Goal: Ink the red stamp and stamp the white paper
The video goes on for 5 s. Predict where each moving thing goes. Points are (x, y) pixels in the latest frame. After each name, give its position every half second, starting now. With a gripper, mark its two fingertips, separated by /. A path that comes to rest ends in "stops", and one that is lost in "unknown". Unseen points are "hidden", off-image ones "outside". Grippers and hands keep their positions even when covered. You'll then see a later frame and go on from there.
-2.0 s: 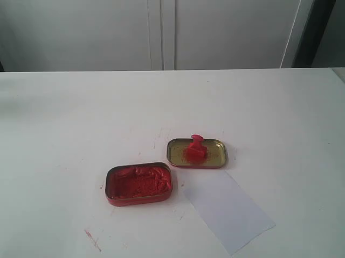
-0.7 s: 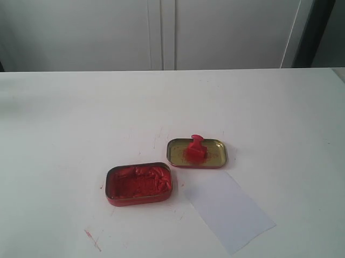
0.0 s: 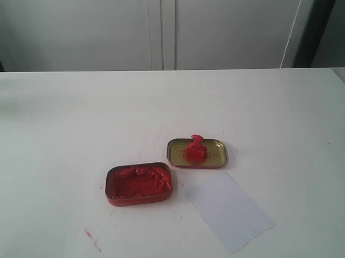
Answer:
robot's right gripper: outside outside outside (331, 92)/(331, 92) (291, 95)/(291, 95) (223, 101)/(223, 101) (195, 127)/(196, 125) (193, 140)/(200, 125) (193, 153)/(200, 139) (194, 152)/(199, 143) (195, 151)/(197, 146)

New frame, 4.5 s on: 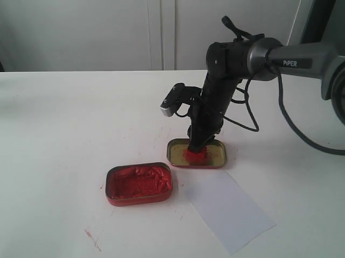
red stamp: (196, 150) (195, 142) (193, 134) (182, 131) (153, 150) (135, 176) (139, 184) (139, 184) (139, 184) (138, 184) (133, 180)
robot's right gripper: (194, 152)/(199, 143) (195, 151)/(197, 146) (189, 136)/(192, 132) (181, 130)/(184, 126) (146, 154)/(150, 149) (132, 179)/(135, 173) (138, 185)/(141, 179) (138, 187)/(141, 181) (141, 194)/(143, 188) (138, 187)/(140, 181) (133, 177)/(136, 171)

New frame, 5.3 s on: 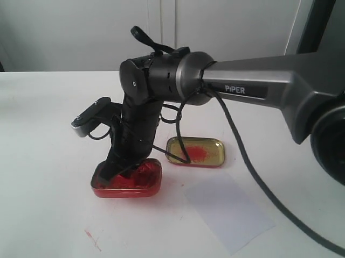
red stamp: (126, 175) (131, 177) (135, 179) (136, 178) (136, 177) (136, 167) (155, 163) (199, 178) (229, 194) (233, 199) (231, 203)
red ink tin: (127, 178) (131, 180) (136, 183) stops
robot's right gripper: (124, 176)/(128, 171) (133, 174)/(137, 170) (134, 180)/(138, 176) (133, 182)/(137, 178) (133, 179)/(138, 176) (132, 172)/(136, 169) (150, 162)/(155, 159) (190, 177)/(196, 173) (225, 191)/(230, 188) (225, 198)/(231, 195) (221, 200)/(227, 198)

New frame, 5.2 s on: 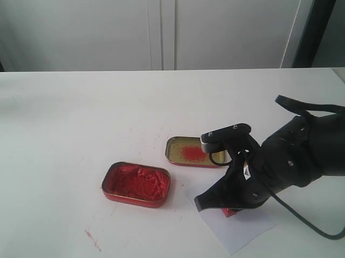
red stamp: (231, 205) (228, 206) (227, 205) (226, 205) (226, 205) (226, 205) (224, 200) (218, 188) (213, 175) (212, 173) (213, 179)
gold tin lid: (195, 152) (195, 152) (195, 152) (195, 152) (195, 152) (195, 152) (193, 151) (190, 149) stops
white paper sheet: (229, 211) (226, 208) (225, 207) (225, 206) (225, 206) (225, 206) (221, 203) (218, 201) stops
robot's right gripper: (224, 203)/(230, 201) (224, 209)/(230, 207) (224, 213)/(230, 211) (224, 213)/(230, 211) (224, 211)/(230, 209) (224, 211)/(230, 209) (218, 203)/(224, 200) (212, 195)/(217, 192) (211, 178)/(217, 175) (208, 178)/(213, 175) (211, 186)/(217, 184)

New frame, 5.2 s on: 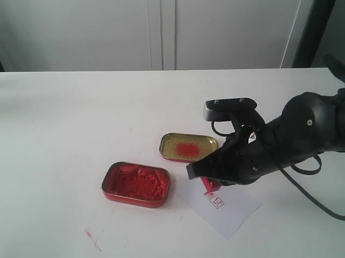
red stamp: (213, 181) (202, 175) (170, 149) (156, 145) (142, 140) (132, 138) (135, 141) (138, 144) (141, 146) stops
robot's right gripper: (207, 179)/(213, 178) (196, 173)/(201, 173) (165, 146)/(170, 148) (148, 124)/(152, 126) (118, 123)/(122, 125) (127, 136)/(132, 137) (128, 142)/(134, 145) (129, 139)/(140, 144) (144, 131)/(154, 136) (139, 132)/(139, 132) (152, 135)/(153, 135)

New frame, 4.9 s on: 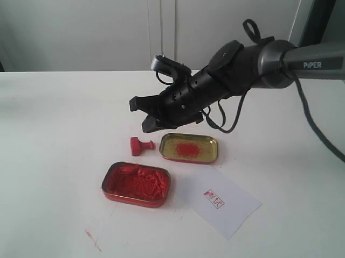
robot's right gripper: (144, 130)/(144, 130) (169, 141)/(169, 141) (178, 145)/(179, 145) (221, 156)/(221, 156) (260, 152)/(260, 152) (309, 154)/(309, 154) (326, 167)/(326, 167) outside outside outside outside

